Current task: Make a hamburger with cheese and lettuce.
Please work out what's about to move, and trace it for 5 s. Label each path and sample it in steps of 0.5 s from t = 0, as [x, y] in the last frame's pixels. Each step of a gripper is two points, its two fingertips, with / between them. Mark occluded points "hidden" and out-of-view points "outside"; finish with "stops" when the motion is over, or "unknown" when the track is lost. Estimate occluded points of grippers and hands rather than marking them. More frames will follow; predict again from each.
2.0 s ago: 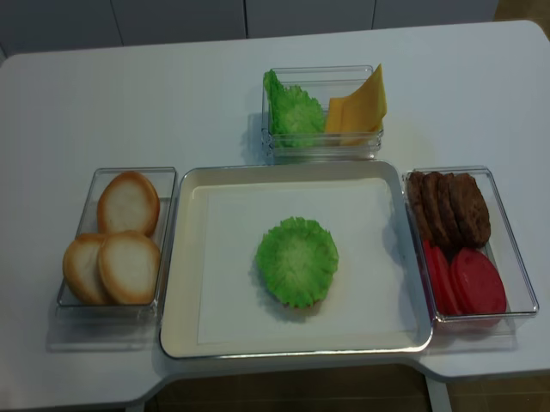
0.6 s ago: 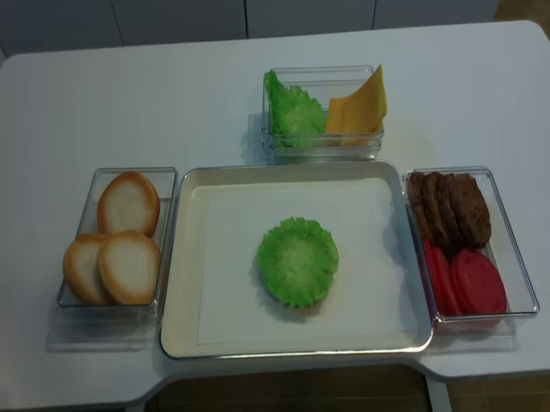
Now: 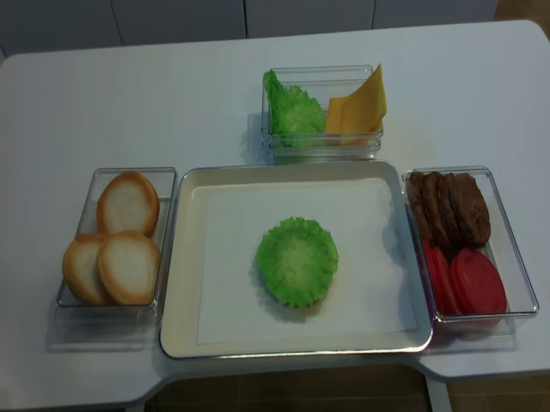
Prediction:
red tomato slice: [434, 276] [434, 276] [434, 276] [435, 276] [436, 276] [438, 277] [439, 278] [440, 278] [440, 275] [436, 268] [441, 253]
black robot gripper: outside outside [488, 215]/[521, 215] [447, 244]/[478, 241] [418, 271]/[448, 264] [423, 271]/[446, 265] [424, 273]/[444, 268] [431, 269]/[442, 266] [431, 265]/[441, 262] [435, 257]/[445, 255] [447, 240]/[456, 239]

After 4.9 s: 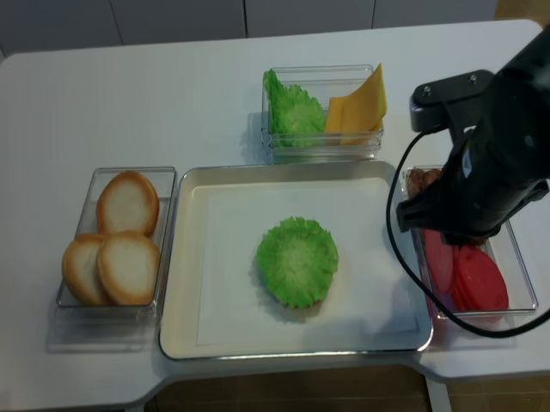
red tomato slice: [438, 257] [449, 243] [428, 210] [351, 205] [327, 222] [326, 229] [322, 235] [320, 239] [316, 247] [307, 260] [304, 263]
black robot gripper: [444, 244]/[453, 242] [458, 229]/[468, 229] [435, 193]/[448, 196] [349, 203]/[358, 198] [319, 223]/[329, 216] [316, 233]/[325, 225] [311, 240]/[320, 231] [307, 246]/[317, 235] [296, 261]/[319, 239] [285, 279]/[321, 243] [314, 242]/[362, 204]

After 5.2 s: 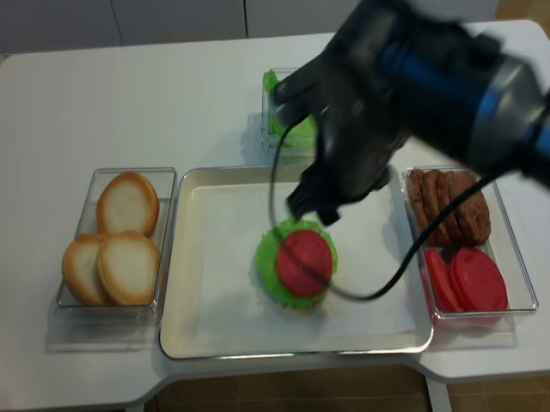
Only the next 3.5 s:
black robot gripper: [328, 224]/[381, 185] [453, 167]/[488, 161] [540, 248]/[548, 246] outside outside outside outside outside

